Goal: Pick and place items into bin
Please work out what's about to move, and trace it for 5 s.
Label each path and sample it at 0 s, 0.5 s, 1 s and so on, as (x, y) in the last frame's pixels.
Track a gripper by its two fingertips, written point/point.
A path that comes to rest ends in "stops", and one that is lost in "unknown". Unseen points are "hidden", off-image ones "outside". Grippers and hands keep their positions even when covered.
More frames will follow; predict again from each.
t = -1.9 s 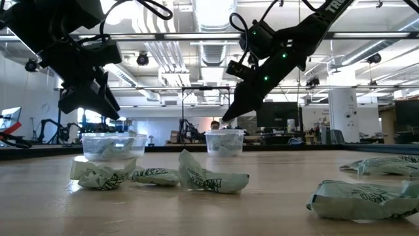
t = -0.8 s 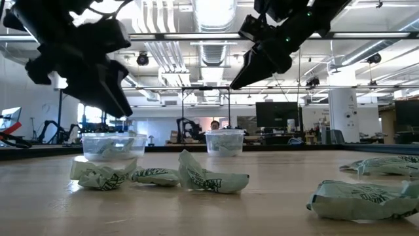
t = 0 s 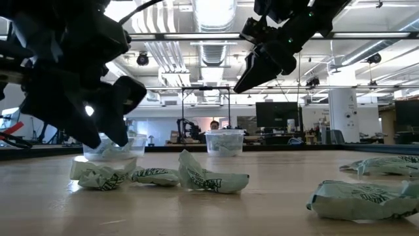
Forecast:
pale green wrapped candy: (98, 169) (99, 171) (100, 172) (105, 171) (123, 160) (145, 111) (130, 110) (117, 117) (110, 131) (110, 144) (110, 144)
robot's left gripper: (124, 143)/(102, 145) (121, 153)/(93, 153) (121, 179)/(93, 182) (118, 185)/(97, 188) (117, 169)/(116, 170) (149, 112)/(149, 112) (130, 108)/(130, 109) (114, 121)/(114, 121) (113, 121)/(112, 126) (110, 126)/(108, 134) (110, 126)/(108, 134)
robot's right gripper: (237, 92)/(235, 91) (238, 93)/(236, 92) (239, 93)/(237, 93) (239, 93)/(237, 93) (239, 93)/(237, 93) (239, 93)/(237, 93) (239, 93)/(237, 93) (239, 93)/(237, 93) (239, 94)/(237, 93) (267, 106)/(264, 107) (337, 112)/(329, 115)

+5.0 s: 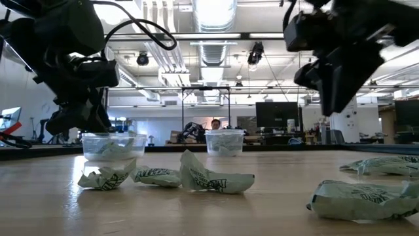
pale green wrapped candy: (362, 166) (362, 166) (362, 166) (362, 166) (363, 166) (331, 151) (254, 93) (232, 90) (223, 101) (222, 117) (223, 132)
robot's right gripper: (337, 112)/(329, 115) (379, 128)/(366, 131) (373, 143)/(354, 144) (378, 160)/(356, 160) (374, 168)/(360, 166) (334, 152)/(334, 152) (250, 86)/(250, 86) (237, 95)/(237, 95) (226, 108)/(226, 108) (225, 116)/(225, 116) (225, 117)/(228, 116)

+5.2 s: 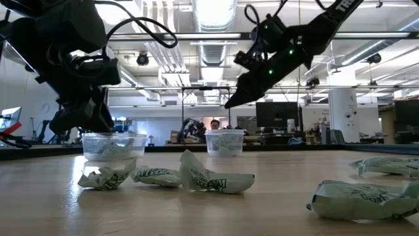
pale green wrapped candy: (110, 144) (100, 148) (100, 148) (100, 148) (100, 148) (100, 148) (100, 148) hidden hidden (100, 148) (100, 148)
pale green wrapped candy: (106, 178) (106, 178) (106, 178) (106, 178) (106, 178) (106, 178) (106, 178) (114, 176) (121, 166) (153, 102) (121, 117)
pale green wrapped candy: (158, 177) (158, 177) (158, 177) (158, 177) (158, 177) (158, 177) (158, 177) (162, 176) (165, 177) (177, 178) (177, 178)
clear plastic tub: (114, 147) (101, 148) stops
robot's left gripper: (113, 126)/(111, 134) (124, 126)/(120, 131) (130, 117)/(126, 123) (125, 98)/(114, 101) (117, 121)/(87, 124) (125, 144)/(89, 150) (124, 153)/(90, 159) (129, 187)/(95, 196) (119, 189)/(115, 190) (151, 109)/(150, 110) (104, 124)/(104, 124)
robot's right gripper: (225, 107)/(228, 106) (237, 87)/(237, 87) (238, 85)/(237, 85) (239, 87)/(238, 87) (241, 90)/(240, 90) stops

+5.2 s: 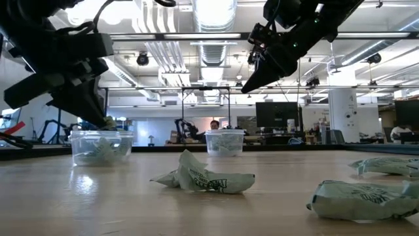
pale green wrapped candy: (108, 123) (108, 124) (105, 146) stops
pale green wrapped candy: (409, 161) (409, 161) (409, 161) (409, 161) (409, 161) (410, 160) (411, 158) (407, 158) (402, 159) (401, 159) (400, 155)
robot's left gripper: (105, 123)/(104, 124) (103, 121)/(102, 123) (102, 121)/(97, 128) (101, 122)/(96, 129) (101, 122)/(96, 129) (101, 122)/(96, 129) (101, 122)/(96, 129) (101, 123)/(96, 129) (99, 126)/(94, 133) stops
robot's right gripper: (243, 92)/(242, 92) (243, 92)/(242, 92) (260, 88)/(257, 90) (353, 116)/(348, 119) (411, 129)/(403, 130) outside/(404, 152) outside/(411, 168) (418, 170)/(405, 167) outside/(394, 161) (406, 157)/(374, 154) (410, 178)/(378, 170)

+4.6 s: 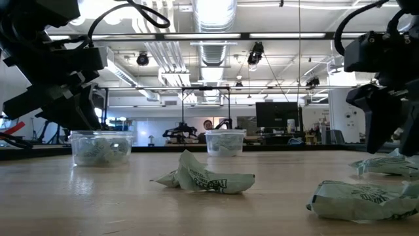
pale green wrapped candy: (401, 159) (399, 154) (399, 151) (389, 156) (356, 136) (274, 89) (239, 85) (226, 91) (221, 100) (221, 113) (221, 127)
robot's right gripper: (404, 156)/(371, 153) (410, 178)/(379, 170) (403, 173)/(385, 169) (391, 162)/(386, 161) (361, 140)/(361, 140) (268, 76)/(268, 76) (232, 83)/(232, 83) (229, 86)/(229, 86) (216, 104)/(216, 104) (216, 120)/(216, 120) (218, 124)/(218, 124)

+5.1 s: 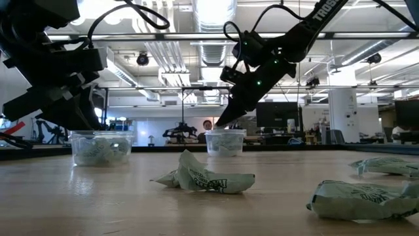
pale green wrapped candy: (177, 178) (177, 178) (177, 178) (177, 178) (177, 178) (177, 178) (177, 178) (180, 180) (181, 177) (182, 156) (182, 123)
robot's left gripper: (99, 128)/(93, 136) (98, 128)/(93, 136) (110, 115)/(105, 122) (147, 77)/(138, 79) (172, 116)/(151, 124) (191, 146)/(169, 154) (200, 160)/(179, 167) (197, 182)/(177, 190) (191, 185)/(184, 188) (188, 175)/(188, 175) (191, 129)/(191, 129)
robot's right gripper: (218, 125)/(218, 125) (214, 107)/(215, 107) (227, 62)/(226, 64) (253, 76)/(250, 77) (255, 76)/(253, 78) stops

